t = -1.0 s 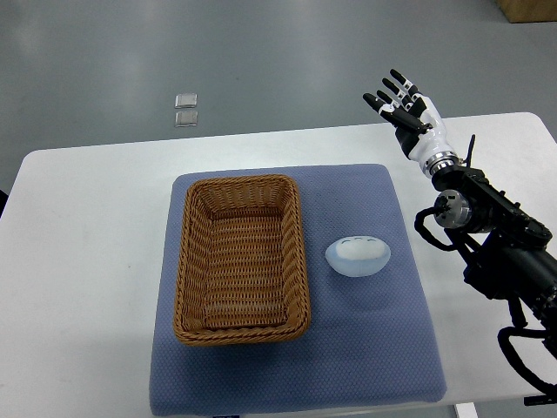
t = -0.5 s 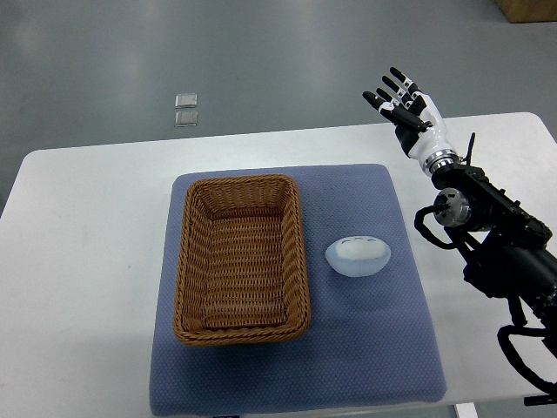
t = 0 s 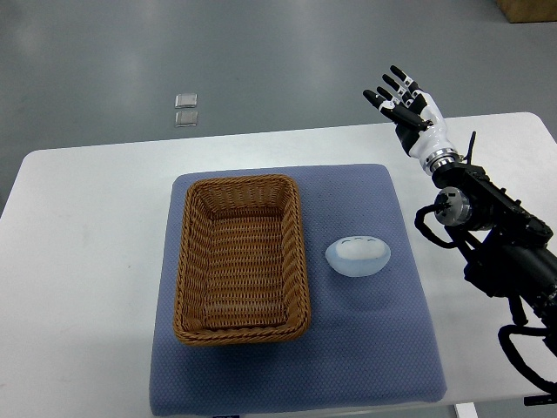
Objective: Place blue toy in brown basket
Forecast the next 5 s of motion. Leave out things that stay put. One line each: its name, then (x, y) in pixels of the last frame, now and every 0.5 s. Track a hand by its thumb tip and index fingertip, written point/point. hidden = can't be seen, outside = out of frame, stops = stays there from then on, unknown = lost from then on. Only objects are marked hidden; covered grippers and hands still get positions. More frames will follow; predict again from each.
blue plush toy: (358, 256) (358, 256) (358, 256) (358, 256) (358, 256) (358, 256) (358, 256) (359, 258) (362, 260) (364, 263) (353, 245)
five-fingered robot hand: (366, 93)/(393, 67) (369, 91)/(397, 66) (369, 89)/(397, 64) (378, 95)/(402, 56) (364, 135)/(358, 72) (374, 198)/(335, 147) (379, 250)/(327, 206) (376, 269)/(330, 231) (371, 272)/(334, 242) (366, 275)/(338, 253) (350, 253)/(327, 235)

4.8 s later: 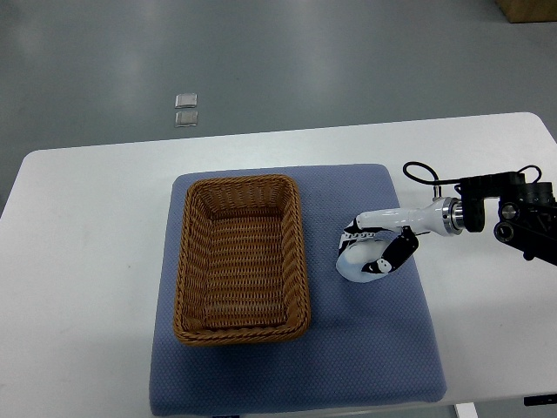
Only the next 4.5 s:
blue plush toy: (366, 261) (326, 211) (283, 185) (241, 218) (222, 249) (218, 294) (225, 305) stops
five-fingered robot hand: (363, 269)/(339, 252) (324, 220)/(300, 199) (281, 193)/(257, 169) (239, 228)/(215, 201) (224, 253)/(193, 218) (231, 247)/(193, 198) (265, 141)/(254, 84) (341, 94)/(358, 60) (358, 83)/(379, 60) (366, 83)/(389, 64)

